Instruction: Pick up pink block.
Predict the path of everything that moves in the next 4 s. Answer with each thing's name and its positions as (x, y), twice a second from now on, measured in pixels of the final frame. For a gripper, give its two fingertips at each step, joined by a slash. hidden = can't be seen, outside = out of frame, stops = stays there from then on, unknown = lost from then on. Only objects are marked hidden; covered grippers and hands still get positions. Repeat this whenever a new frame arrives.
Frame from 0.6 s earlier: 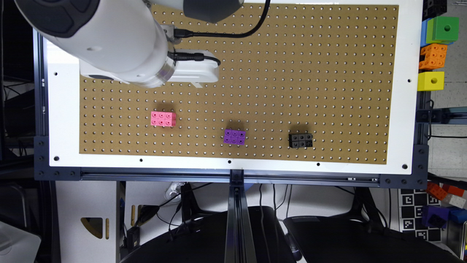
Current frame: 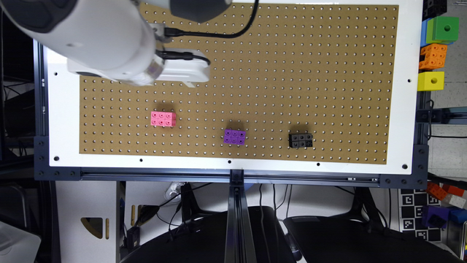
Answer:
white robot gripper: (192, 87)/(144, 85) (178, 97)/(132, 96) (165, 107)/(119, 106) (165, 113)/(123, 111) (168, 117)/(129, 115) (172, 119)/(137, 118) (176, 121)/(144, 120) (180, 121)/(151, 120) (176, 121)/(154, 120)

